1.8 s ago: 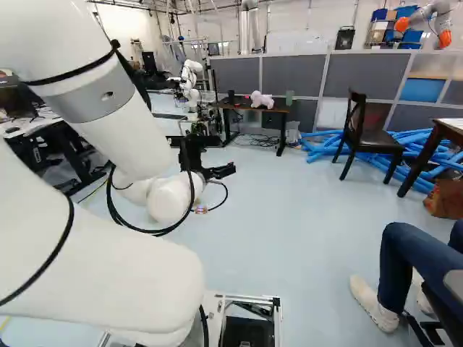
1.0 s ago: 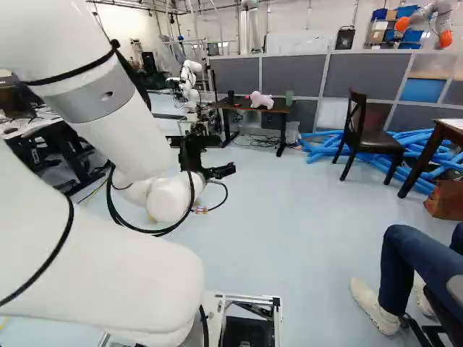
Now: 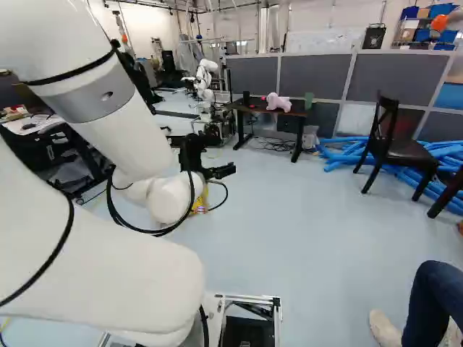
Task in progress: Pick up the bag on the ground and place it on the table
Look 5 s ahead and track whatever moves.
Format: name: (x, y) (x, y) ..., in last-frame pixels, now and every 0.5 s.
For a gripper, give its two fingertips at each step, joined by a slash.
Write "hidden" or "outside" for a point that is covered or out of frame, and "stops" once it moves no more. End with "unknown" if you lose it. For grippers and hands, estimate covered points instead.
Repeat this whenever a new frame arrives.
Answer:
burlap tote bag with yellow lemon print: (184, 201) (193, 207) (202, 212) (210, 219) (212, 227) (215, 236) (217, 248) (218, 255) stops
robot's right gripper: (200, 164)/(232, 165) (200, 164)/(232, 165) (200, 164)/(232, 165) (200, 164)/(232, 165) (200, 164)/(232, 165) (200, 164)/(232, 165) (200, 164)/(232, 165) (200, 164)/(232, 165) (200, 164)/(232, 164) (203, 169)/(234, 170) (208, 178)/(236, 182)

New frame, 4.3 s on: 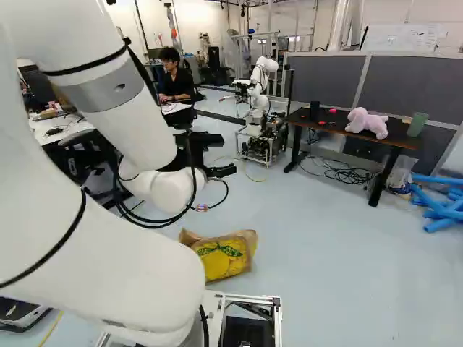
robot's right gripper: (202, 165)/(233, 166) (206, 175)/(235, 177) (210, 183)/(238, 187) (212, 189)/(238, 195) (213, 193)/(237, 200) (212, 196)/(234, 204) (213, 204)/(231, 215) (214, 209)/(228, 226) (217, 213)/(225, 233) (219, 217)/(223, 238) (219, 222)/(222, 242)

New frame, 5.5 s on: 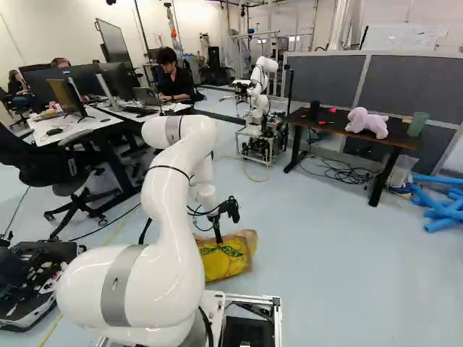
burlap tote bag with yellow lemon print: (218, 255) (218, 255) (218, 255) (218, 255) (218, 254) (218, 253) (217, 250) (217, 247) (215, 244) stops
robot's right gripper: (219, 227)/(221, 246) (219, 230)/(222, 249) (219, 232)/(222, 252) (219, 236)/(222, 255) (220, 242)/(222, 254) (221, 248)/(221, 248) (220, 245)/(220, 245) (219, 242)/(219, 243) (219, 239)/(219, 240) (217, 236)/(218, 237) (216, 236)/(216, 237)

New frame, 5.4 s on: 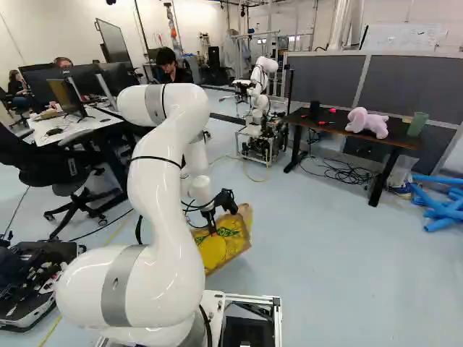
burlap tote bag with yellow lemon print: (213, 239) (214, 241) (214, 243) (213, 241) (212, 235) (211, 229) (209, 223) (207, 218) (204, 213) (202, 208) (202, 206)
robot's right gripper: (215, 237)/(215, 238) (215, 239)/(215, 240) (214, 241)/(215, 242) (214, 239)/(214, 240) (213, 233)/(213, 234) (213, 227)/(213, 228) (212, 220)/(212, 221) (212, 212)/(212, 213) (212, 204)/(213, 205) (211, 201)/(211, 202) (214, 198)/(214, 199)

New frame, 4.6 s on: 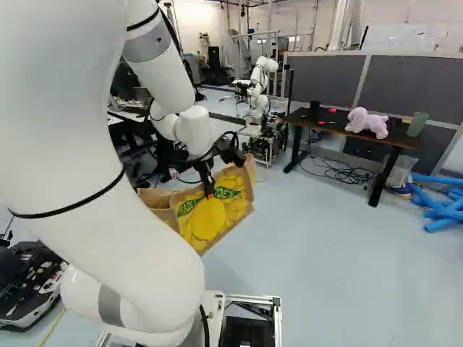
burlap tote bag with yellow lemon print: (201, 207) (202, 205) (203, 201) (204, 194) (205, 187) (204, 179) (204, 170) (203, 159) (203, 155) stops
robot's right gripper: (211, 200)/(211, 201) (215, 198)/(215, 198) (217, 193)/(218, 194) (218, 185)/(219, 186) (220, 176)/(220, 177) (221, 167)/(222, 168) (221, 158)/(222, 158) (222, 146)/(223, 146) (222, 141)/(223, 142) stops

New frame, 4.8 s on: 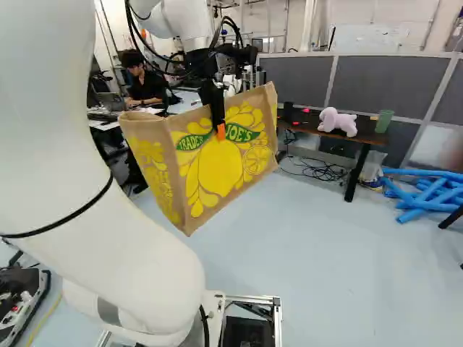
burlap tote bag with yellow lemon print: (203, 155) (203, 154) (203, 154) (203, 154) (203, 154) (203, 154) (203, 153) (203, 153) (203, 152) (203, 141) (204, 129)
robot's right gripper: (222, 141)/(223, 142) (222, 141)/(223, 142) (222, 141)/(223, 142) (222, 141)/(223, 142) (222, 141)/(223, 142) (222, 141)/(223, 142) (222, 141)/(223, 142) (222, 141)/(223, 142) (222, 141)/(223, 142) (223, 130)/(224, 131) (225, 118)/(225, 118)

